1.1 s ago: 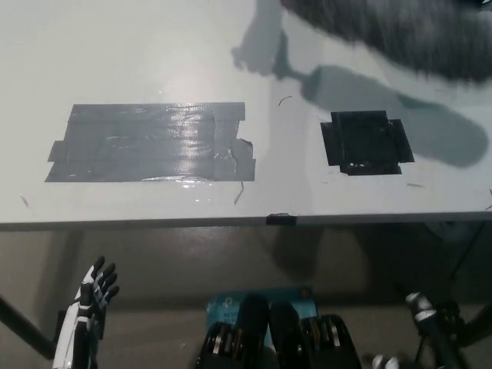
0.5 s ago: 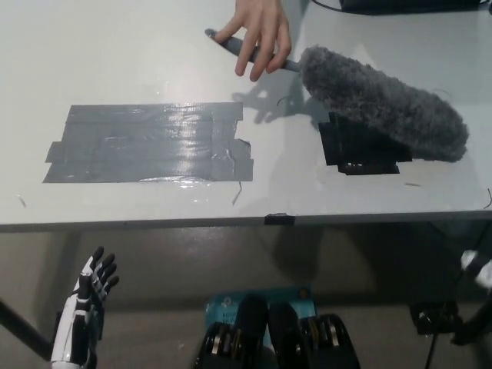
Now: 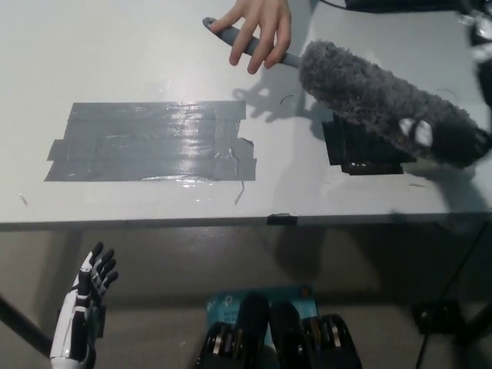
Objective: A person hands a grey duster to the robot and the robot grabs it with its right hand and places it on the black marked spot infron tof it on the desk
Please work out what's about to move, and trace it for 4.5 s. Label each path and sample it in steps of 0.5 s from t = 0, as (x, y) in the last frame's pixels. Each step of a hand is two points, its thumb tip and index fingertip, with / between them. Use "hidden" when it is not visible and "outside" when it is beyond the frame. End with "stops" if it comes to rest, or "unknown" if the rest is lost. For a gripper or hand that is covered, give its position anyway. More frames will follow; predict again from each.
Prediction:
grey fluffy duster: (357, 92) (348, 79) (351, 77) (368, 71) (380, 41) (393, 29) (374, 103) (370, 139) (371, 145) (371, 146)
left robot hand: (84, 273)/(101, 243) (87, 270)/(103, 241) (91, 266)/(107, 238) (102, 263)/(114, 233) (107, 262)/(118, 229) (110, 260)/(120, 228) (117, 257)/(121, 224) (118, 251)/(121, 217) (119, 247)/(121, 214) (118, 247)/(123, 216)
right robot hand: (388, 124)/(458, 3) (343, 93)/(361, 2) (342, 105)/(347, 24) (361, 100)/(369, 45) (379, 72)/(381, 15) (396, 60)/(400, 4) (368, 129)/(374, 76) (361, 153)/(358, 99) (450, 108)/(402, 37) (413, 147)/(409, 46)
human hand: (213, 29)/(233, 64) (204, 18)/(228, 52) (207, 9)/(230, 46) (218, 12)/(243, 48) outside outside outside outside outside outside

